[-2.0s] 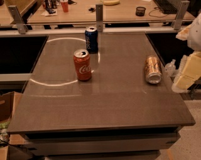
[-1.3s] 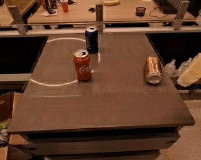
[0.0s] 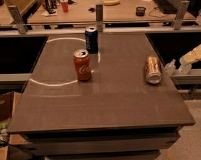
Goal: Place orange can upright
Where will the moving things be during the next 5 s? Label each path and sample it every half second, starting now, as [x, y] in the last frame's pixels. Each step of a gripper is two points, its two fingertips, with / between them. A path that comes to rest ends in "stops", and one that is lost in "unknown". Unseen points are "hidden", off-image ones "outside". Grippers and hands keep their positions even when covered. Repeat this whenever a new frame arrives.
robot gripper: [182, 61]/[200, 52] [179, 61]/[200, 54] [175, 61]/[200, 56] [164, 62]/[200, 57] [153, 62]/[198, 58] [142, 63]/[192, 59] [134, 68]/[183, 62] [133, 68]/[180, 62] [135, 67]/[178, 62] [137, 67]/[176, 62] [139, 67]/[175, 62]

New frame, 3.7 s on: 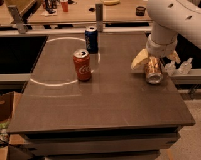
orange LaCroix can: [153, 70] [153, 70] [153, 70] [154, 70] [157, 69] [160, 69] [162, 65] [166, 60] [166, 57] [164, 53] [161, 49]
robot gripper: [133, 68]/[179, 62] [135, 67]/[177, 62] [137, 67]/[176, 62] [140, 66]/[174, 62] [145, 65]/[173, 62] [150, 64]/[172, 61] [152, 59]/[170, 57] [154, 53]/[170, 51] [154, 47]/[167, 45] [152, 42]/[164, 39] [152, 37]/[162, 33]

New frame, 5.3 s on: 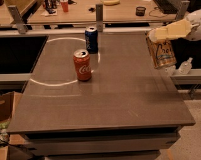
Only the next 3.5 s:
orange LaCroix can: [161, 49] [155, 49] [149, 53] [144, 58] [141, 58] [141, 60] [139, 67] [138, 75]
robot gripper: [152, 37]/[162, 33] [147, 38]/[155, 31] [142, 44]/[149, 34] [137, 51]/[143, 38] [135, 53]/[141, 38] [134, 55]/[140, 40] [133, 63]/[140, 48] [131, 72]/[139, 56]

